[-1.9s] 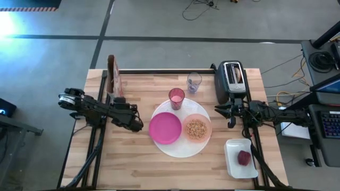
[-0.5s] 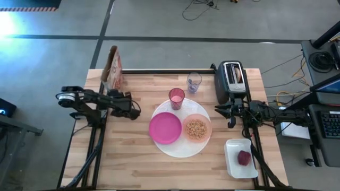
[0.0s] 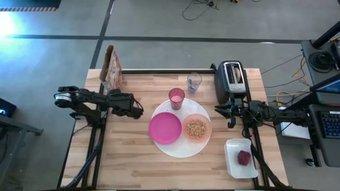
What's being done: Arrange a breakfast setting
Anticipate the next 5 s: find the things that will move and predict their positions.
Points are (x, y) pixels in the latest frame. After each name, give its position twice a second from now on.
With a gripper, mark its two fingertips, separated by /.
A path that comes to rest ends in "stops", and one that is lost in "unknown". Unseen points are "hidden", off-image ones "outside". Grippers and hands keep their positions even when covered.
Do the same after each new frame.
robot's left gripper: (110, 96)/(121, 94) (117, 106)/(128, 108) (137, 115)/(146, 122) (139, 113)/(147, 122) (143, 110)/(148, 121) (140, 104)/(146, 115) (135, 96)/(141, 105) stops
robot's right gripper: (215, 110)/(215, 108) (215, 110)/(215, 108) (215, 110)/(215, 108) (215, 110)/(215, 108) (215, 109)/(215, 107) (216, 105)/(216, 104) (219, 101)/(219, 100) (230, 84)/(231, 83) (232, 79)/(235, 79) (233, 79)/(238, 78) (235, 76)/(240, 76)

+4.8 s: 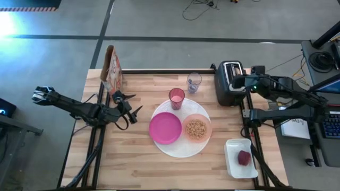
bagel half: (237, 75) hidden hidden hidden hidden hidden hidden hidden hidden (207, 76) (187, 99)
robot's right gripper: (234, 75)/(239, 75) (238, 75)/(243, 75) (238, 70)/(242, 70) (237, 70)/(240, 70) (236, 71)/(239, 71) (235, 73)/(237, 73) (236, 72)/(237, 72) (239, 63)/(240, 63) (236, 60)/(237, 60) (209, 74)/(209, 74) (186, 103)/(186, 102)

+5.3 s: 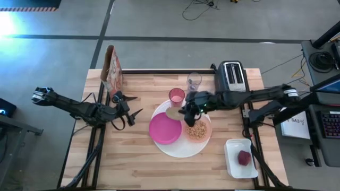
bagel half: (175, 113) (169, 125) (166, 129) (167, 131) stops
robot's right gripper: (179, 111)/(179, 110) (172, 122)/(172, 121) (167, 127)/(167, 126) (167, 128)/(167, 127) (169, 126)/(170, 123) (187, 114)/(190, 111) (204, 131)/(208, 128) (225, 148)/(233, 146) (236, 157)/(245, 155) (237, 161)/(245, 158) (239, 160)/(247, 157)

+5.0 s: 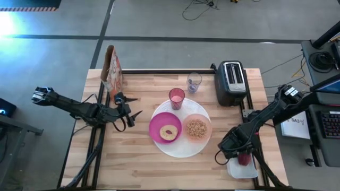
dark red apple: (244, 158) (245, 158) (245, 158) (244, 159) (240, 158) (227, 146) (208, 118) (203, 108) (199, 100) (198, 98) (192, 100)
robot's right gripper: (239, 160)/(247, 157) (239, 160)/(247, 157) (240, 159)/(247, 155) (242, 158)/(245, 156) (240, 161)/(243, 158) (224, 143)/(226, 142) (209, 118)/(211, 114) (202, 107)/(205, 105) (197, 103)/(200, 101) (195, 102)/(198, 99) (192, 102)/(194, 99)

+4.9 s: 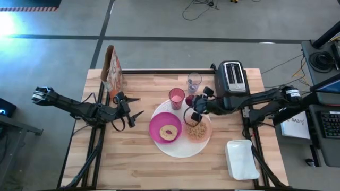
dark red apple: (191, 101) (193, 99) (194, 101) (192, 103) (190, 105) (190, 107) stops
robot's right gripper: (191, 103)/(193, 99) (194, 99)/(195, 96) (196, 101)/(197, 97) (193, 104)/(194, 100) (191, 106)/(191, 102) (190, 108)/(191, 104) (188, 106)/(189, 101) (188, 104)/(189, 99) (194, 100)/(195, 96) (201, 100)/(202, 96) (207, 103)/(208, 99)

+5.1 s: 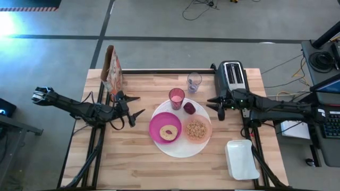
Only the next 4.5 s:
robot's right gripper: (207, 104)/(208, 100) (206, 101)/(207, 98) (202, 99)/(203, 95) (192, 91)/(194, 88) (188, 86)/(192, 81) (189, 83)/(194, 79) (190, 81)/(195, 77) (189, 80)/(192, 77) (191, 78)/(191, 78) (194, 74)/(194, 74)

